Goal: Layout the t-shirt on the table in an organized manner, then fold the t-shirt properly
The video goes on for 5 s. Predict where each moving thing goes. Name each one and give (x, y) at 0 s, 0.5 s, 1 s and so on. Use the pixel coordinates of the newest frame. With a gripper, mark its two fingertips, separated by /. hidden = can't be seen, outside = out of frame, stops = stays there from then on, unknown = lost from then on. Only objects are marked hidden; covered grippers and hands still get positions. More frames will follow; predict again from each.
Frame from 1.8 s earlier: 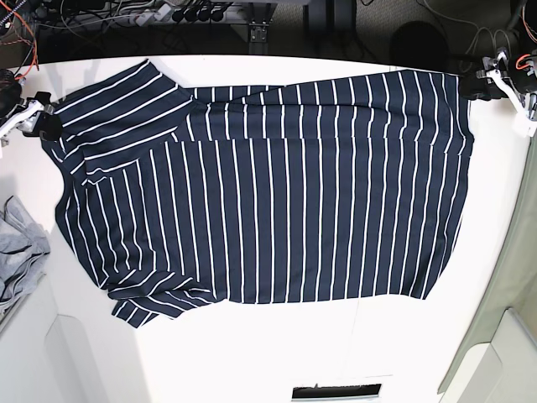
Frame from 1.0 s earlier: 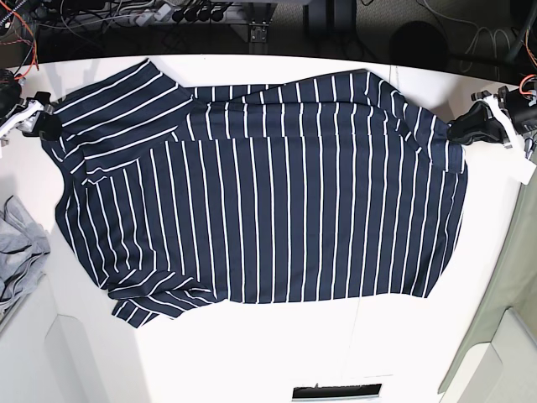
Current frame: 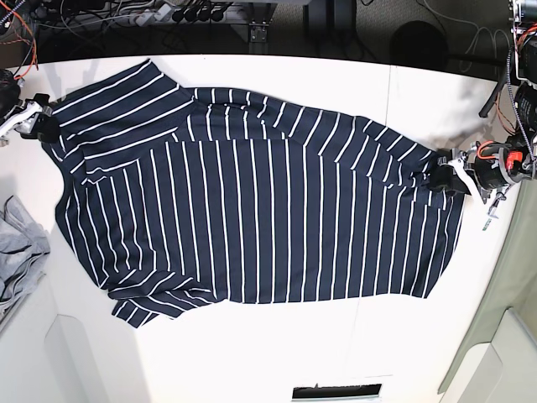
navy striped t-shirt: (248, 200) (248, 198) (248, 198) (248, 198) (250, 192) (251, 166) (247, 153) (246, 150) stops
robot's left gripper: (434, 192)/(422, 188) (461, 217)/(449, 213) (454, 191)/(439, 185) (461, 183)/(443, 176) (448, 168)/(447, 167) (456, 128)/(455, 127) (452, 117)/(449, 115) (465, 165)/(454, 158) (467, 183)/(448, 168) (480, 230)/(462, 226) (442, 236)/(423, 237)
robot's right gripper: (53, 145)/(37, 141) (39, 180)/(17, 173) (50, 154)/(31, 144) (74, 152)/(54, 145) (68, 141)/(66, 140) (56, 118)/(54, 117) (52, 102)/(49, 101) (10, 169)/outside (50, 250)/(26, 240) (96, 232)/(73, 223) (110, 235)/(88, 226)

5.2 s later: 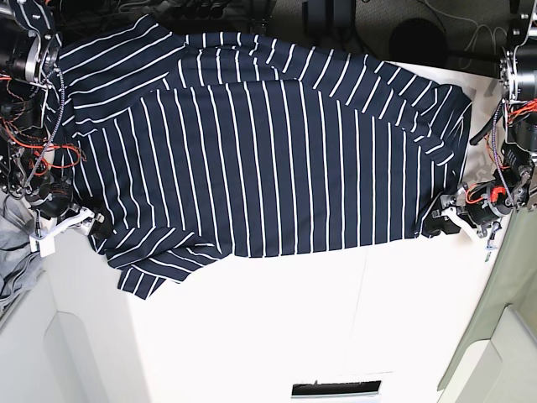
navy striped t-shirt: (243, 149) (243, 150) (235, 154) (218, 133) (214, 128) (214, 127) (215, 127) (214, 128) (224, 122) (223, 117) (222, 115)
robot's left gripper: (442, 236)/(423, 237) (430, 235)/(429, 235) (457, 235)/(456, 235) (446, 182)/(445, 182) (432, 168)/(431, 167) stops
robot's right gripper: (110, 235)/(87, 226) (102, 229)/(98, 228) (74, 248)/(73, 248) (63, 199)/(62, 199) (69, 236)/(46, 232) (94, 240)/(70, 235) (116, 236)/(108, 234) (100, 240)/(100, 240) (113, 156)/(112, 156) (121, 112)/(100, 118) (79, 152)/(79, 152)

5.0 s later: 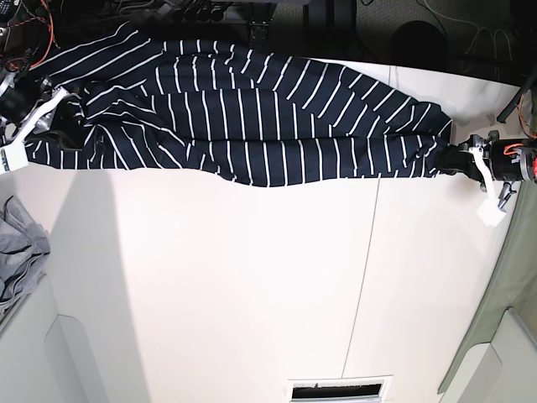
navy striped t-shirt: (222, 115) (222, 115) (231, 132) (231, 141) (232, 143) (232, 143) (232, 143) (233, 143) (231, 139) stops
robot's left gripper: (432, 165)/(432, 164) (424, 164)/(423, 164) (414, 166)/(414, 166) (418, 185)/(418, 185) (418, 185)/(418, 184) (418, 185)/(418, 184) (439, 198)/(438, 198) (458, 186)/(458, 185) (448, 137)/(447, 136) (462, 161)/(451, 153) (452, 146)/(434, 136)
robot's right gripper: (79, 152)/(79, 152) (84, 83)/(83, 83) (91, 134)/(91, 134) (82, 166)/(81, 166) (67, 195)/(66, 195) (154, 190)/(133, 200) (147, 194)/(146, 194) (116, 180)/(116, 180) (95, 150)/(95, 151) (109, 169)/(91, 175) (103, 175)/(102, 175)

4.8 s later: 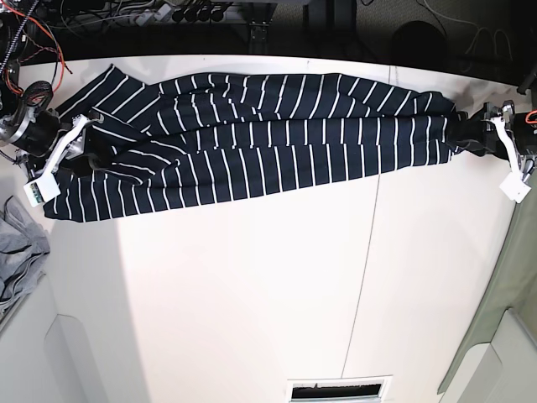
navy striped t-shirt: (231, 139) (231, 137) (231, 137) (232, 138) (232, 138) (232, 138) (231, 138) (229, 140) (228, 143) (216, 144) (180, 144)
robot's left gripper: (462, 149)/(446, 139) (448, 143)/(428, 136) (472, 155)/(452, 153) (494, 138)/(481, 144) (482, 131)/(472, 138) (466, 130)/(455, 135) (450, 130)/(438, 134) (421, 125)/(408, 128) (408, 129)/(406, 129) (394, 146)/(392, 143) (270, 142)/(268, 139)
robot's right gripper: (110, 171)/(93, 177) (94, 158)/(93, 158) (93, 154)/(92, 154) (93, 156)/(92, 156) (93, 155)/(93, 155) (93, 155)/(93, 155) (93, 155)/(93, 155) (93, 155)/(93, 155) (93, 155)/(92, 155) (97, 154)/(96, 154) (103, 151)/(102, 151)

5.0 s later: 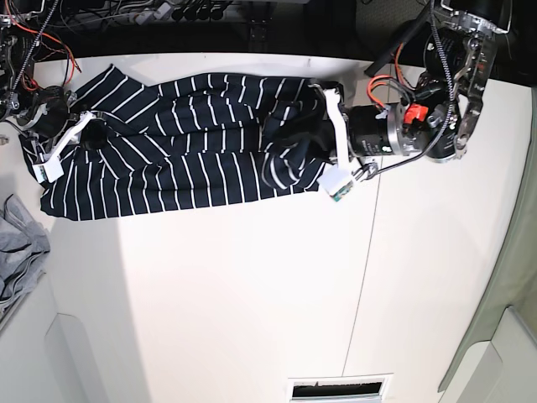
navy striped t-shirt: (180, 144) (166, 144) (164, 144) (164, 144) (165, 144) (167, 144) (187, 147) (216, 152) (222, 148) (218, 144) (218, 142)
robot's left gripper: (270, 142)/(268, 139) (198, 162)/(195, 159) (181, 162)/(164, 145) (199, 158)/(183, 141) (259, 186)/(242, 172) (321, 138)/(305, 125) (295, 129)/(278, 116) (291, 127)/(273, 115) (291, 128)/(274, 116) (327, 163)/(326, 162) (214, 97)/(213, 96)
robot's right gripper: (103, 151)/(102, 151) (103, 151)/(102, 151) (109, 154)/(96, 155) (40, 204)/(16, 201) (53, 187)/(32, 182) (81, 187)/(65, 184) (75, 200)/(73, 199) (158, 208)/(155, 209) (286, 151)/(264, 170) (202, 258)/(202, 258) (209, 255)/(209, 255)

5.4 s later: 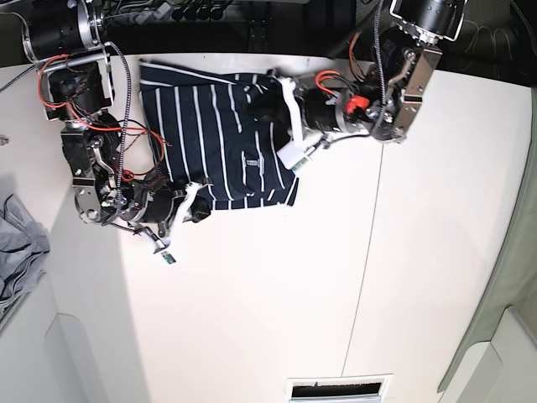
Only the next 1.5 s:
navy striped t-shirt: (220, 139) (257, 149) (272, 154) (272, 154)
robot's left gripper: (250, 115)/(249, 115) (311, 195)/(310, 194) (355, 191)/(354, 190) (452, 121)/(452, 121)
robot's right gripper: (207, 221)/(207, 221) (216, 161)/(215, 161) (150, 155)/(150, 155) (117, 42)/(117, 42)

